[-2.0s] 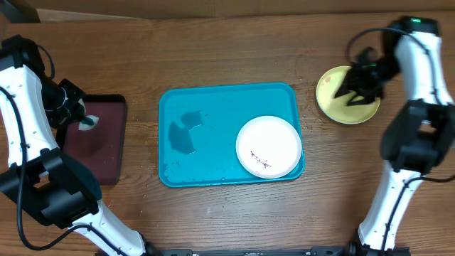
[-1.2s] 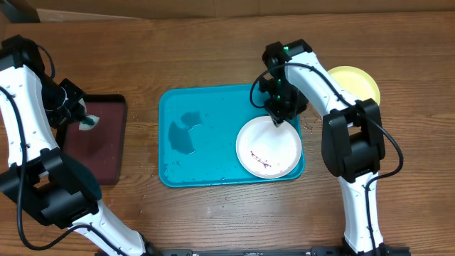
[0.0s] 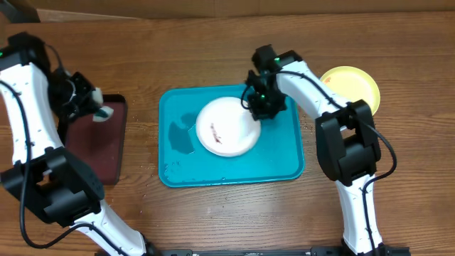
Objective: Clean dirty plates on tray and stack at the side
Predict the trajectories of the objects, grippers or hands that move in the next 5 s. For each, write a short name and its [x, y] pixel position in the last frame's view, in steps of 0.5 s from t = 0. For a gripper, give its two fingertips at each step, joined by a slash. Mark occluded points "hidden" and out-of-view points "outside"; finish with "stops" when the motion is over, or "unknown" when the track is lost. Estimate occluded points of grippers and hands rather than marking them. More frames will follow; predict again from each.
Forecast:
white plate: [228, 127] [217, 126] [206, 126] [205, 125] [205, 124] [205, 122] [205, 122] [206, 122] [204, 122] stops
green sponge: [100, 107] [136, 106] [172, 104] [196, 116] [198, 119] [199, 121] [200, 124] [201, 124] [204, 122] [203, 122] [191, 125]
robot's left gripper: [101, 108]/[101, 108] [149, 96]/[149, 96] [175, 106]/[175, 106] [199, 122]/[199, 122] [197, 123]/[197, 123] [197, 120]/[197, 120] [197, 125]/[197, 125] [197, 125]/[197, 125] [203, 122]/[203, 121] [204, 121]/[205, 121] [182, 125]/[182, 125]
robot's right gripper: [256, 119]/[257, 119] [235, 124]/[236, 124] [230, 124]/[239, 124] [235, 124]/[236, 124] [228, 124]/[239, 126] [236, 118]/[246, 117] [234, 114]/[243, 110] [233, 116]/[237, 116] [235, 120]/[235, 120] stops

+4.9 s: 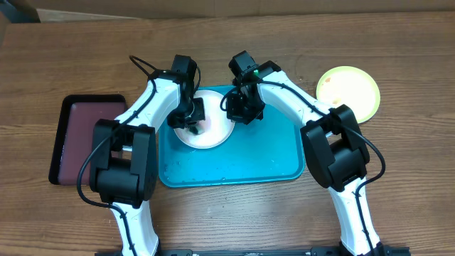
green sponge: [196, 125] [172, 124] [182, 121] [192, 117] [181, 120] [188, 122] [194, 125] [179, 123] [203, 105] [197, 119] [152, 117]
robot's left gripper: [189, 125]/[190, 125] [167, 120]/[168, 120] [201, 108]/[201, 108] [191, 115]/[191, 115] [155, 107]/[156, 107] [200, 102]/[200, 102] [200, 122]/[200, 122] [164, 117]/[164, 117] [208, 104]/[208, 104] [188, 122]/[188, 122] [139, 113]/[140, 113]

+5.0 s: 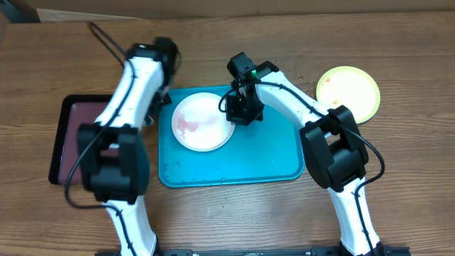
white plate: [203, 122] [211, 107] [213, 88] [204, 83] [223, 87] [283, 86] [343, 85] [352, 88] [350, 93] stops
green sponge: [152, 117] [101, 123] [78, 136] [80, 134] [81, 134] [81, 133] [81, 133] [84, 133] [89, 134] [100, 137] [93, 137]
robot's left gripper: [139, 113]/[140, 113] [82, 115]/[83, 114] [75, 139]/[75, 139] [77, 136]/[77, 136] [77, 136]/[78, 136] [77, 135]/[77, 135] [77, 135]/[77, 135] [77, 135]/[77, 135] [79, 129]/[79, 128] [95, 137]/[99, 132] [78, 135]/[96, 110]
robot's right gripper: [234, 123]/[235, 123] [243, 96]/[243, 96] [229, 79]/[229, 79] [222, 72]/[222, 72] [248, 79]/[248, 79] [367, 81]/[367, 81] [382, 104]/[382, 104] [363, 101]/[372, 108] [309, 97]/[322, 103] [250, 105]/[265, 105] [242, 107]/[257, 107]

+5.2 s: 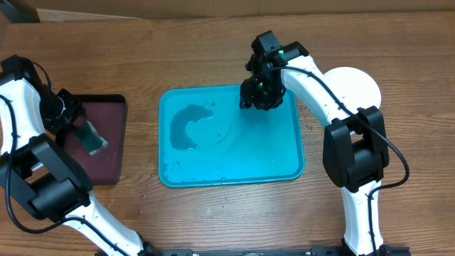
green sponge: [90, 137] [93, 142] [92, 139] [93, 142] [93, 142] [93, 142] [94, 144] [95, 146] [94, 146] [92, 145] hidden
robot's left gripper: [79, 126]/[86, 118] [93, 143]/[93, 143] [82, 131]/[82, 131] [88, 143]/[88, 143] [88, 134]/[88, 134] [100, 148]/[100, 148] [91, 142]/[91, 142] [90, 144]/[90, 144] [77, 129]/[85, 122] [58, 121]/[90, 92] [110, 122]/[152, 105]
robot's right gripper: [242, 107]/[257, 107] [242, 107]/[257, 107] [242, 108]/[257, 108] [242, 107]/[257, 107] [242, 108]/[257, 108] [242, 108]/[257, 108] [242, 108]/[257, 108] [242, 108]/[257, 108] [240, 106]/[261, 107] [260, 103]/[286, 102] [291, 125]/[322, 124]

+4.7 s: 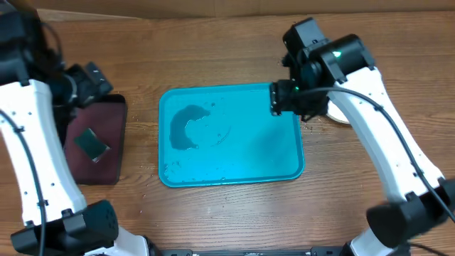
robot's left gripper: [79, 118]/[115, 92] [122, 142]/[164, 128] [119, 166]/[159, 148] [122, 163]/[161, 146] [128, 160]/[166, 143] [134, 159]/[171, 143] [139, 161]/[175, 147] stops
robot's right gripper: [276, 112]/[304, 111] [298, 130]/[329, 128] [296, 122]/[337, 120] [294, 113]/[335, 112] [296, 107]/[337, 107] [330, 112]/[374, 116] [340, 121]/[380, 123] [345, 133]/[383, 134] [348, 137]/[385, 140] [346, 141]/[381, 144] [346, 141]/[381, 144]

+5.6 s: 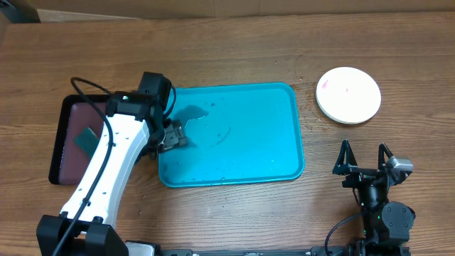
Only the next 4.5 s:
robot's left gripper: [141, 153]/[176, 141] [154, 128]/[188, 124] [136, 146]/[170, 144] [134, 152]/[169, 151] [126, 153]/[162, 149] [123, 151]/[161, 149] stops

